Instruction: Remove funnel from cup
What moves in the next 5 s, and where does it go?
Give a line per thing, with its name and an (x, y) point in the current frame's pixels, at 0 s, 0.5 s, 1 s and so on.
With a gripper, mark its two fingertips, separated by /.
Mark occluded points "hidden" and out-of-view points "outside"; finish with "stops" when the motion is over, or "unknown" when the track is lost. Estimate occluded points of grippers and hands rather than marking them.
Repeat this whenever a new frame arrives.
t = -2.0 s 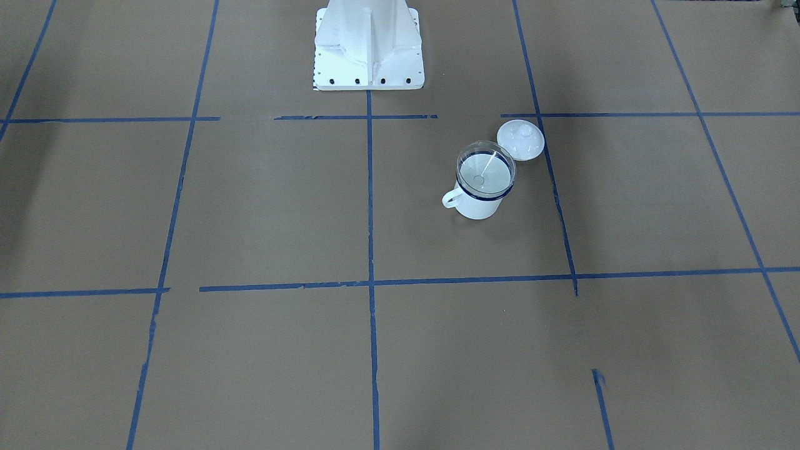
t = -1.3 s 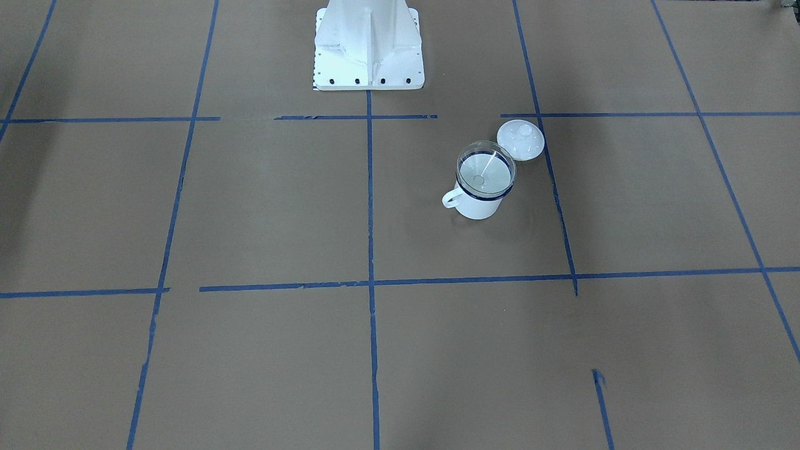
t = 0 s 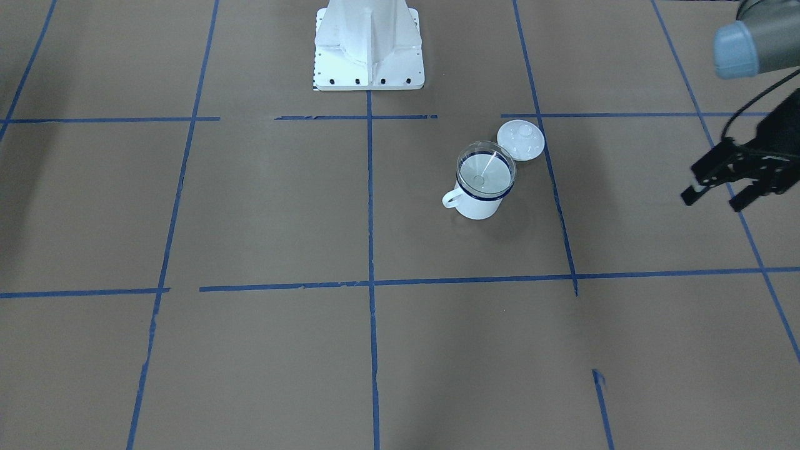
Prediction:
clear plastic funnel: (485, 171) (485, 171) (485, 171) (485, 171) (489, 166) (496, 158) (507, 155) (539, 185) (544, 245) (550, 305) (553, 352)
robot's left gripper: (734, 208)/(688, 202) (574, 199)/(526, 203) (497, 181)/(451, 189) (482, 174)/(440, 180) (472, 174)/(450, 177) (457, 168)/(455, 169) (481, 147)/(479, 147) (517, 182)/(515, 182) (546, 305)/(545, 306) (563, 363)/(562, 364) (551, 358)/(551, 360)

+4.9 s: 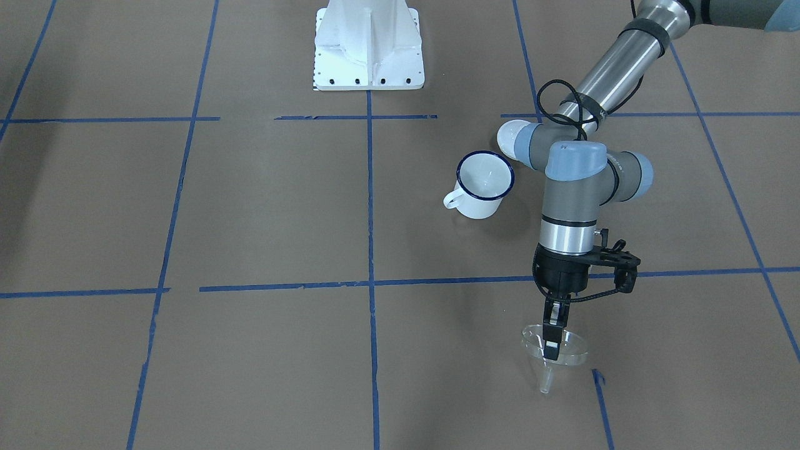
white round lid: (520, 139) (520, 139) (520, 139) (520, 139) (520, 139) (520, 139) (520, 139) (520, 139) (520, 139) (525, 135) (534, 130)
robot's left gripper: (552, 358)/(551, 360) (552, 349)/(547, 362) (556, 308)/(533, 325) (574, 212)/(531, 219) (583, 134)/(538, 134) (555, 116)/(515, 118) (545, 124)/(508, 128) (538, 129)/(504, 132) (537, 133)/(505, 135) (533, 135)/(512, 137) (530, 135)/(516, 137)

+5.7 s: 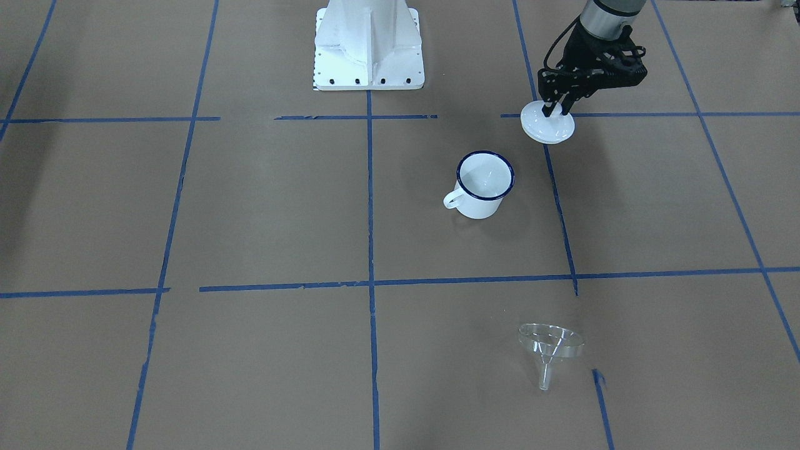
white round lid: (548, 121) (522, 136) (497, 151) (485, 161) (486, 166) stops
robot's left gripper: (560, 115)/(545, 116) (530, 119)/(514, 121) (500, 144)/(484, 147) (496, 154)/(480, 157) (500, 160)/(484, 163) (500, 162)/(484, 165) (499, 164)/(483, 167) (497, 169)/(481, 172) (501, 168)/(477, 173) (537, 163)/(490, 167) (705, 171)/(650, 163)

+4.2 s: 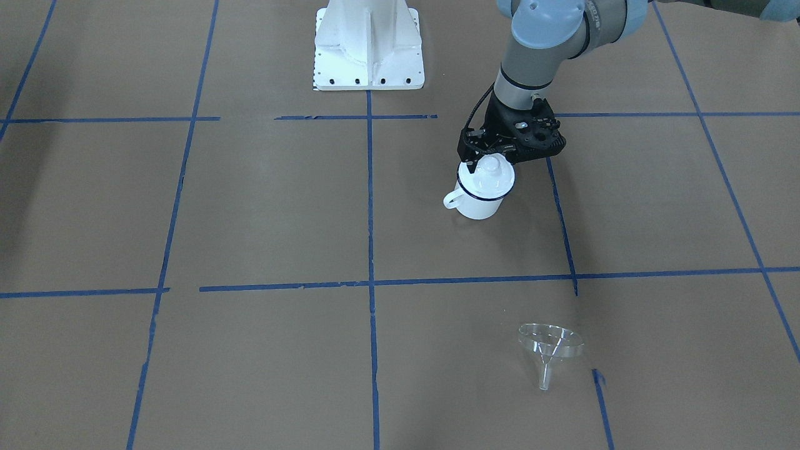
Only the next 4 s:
robot's left gripper: (507, 165)/(473, 171) (586, 166)/(536, 165) (794, 168)/(734, 159) outside outside stops

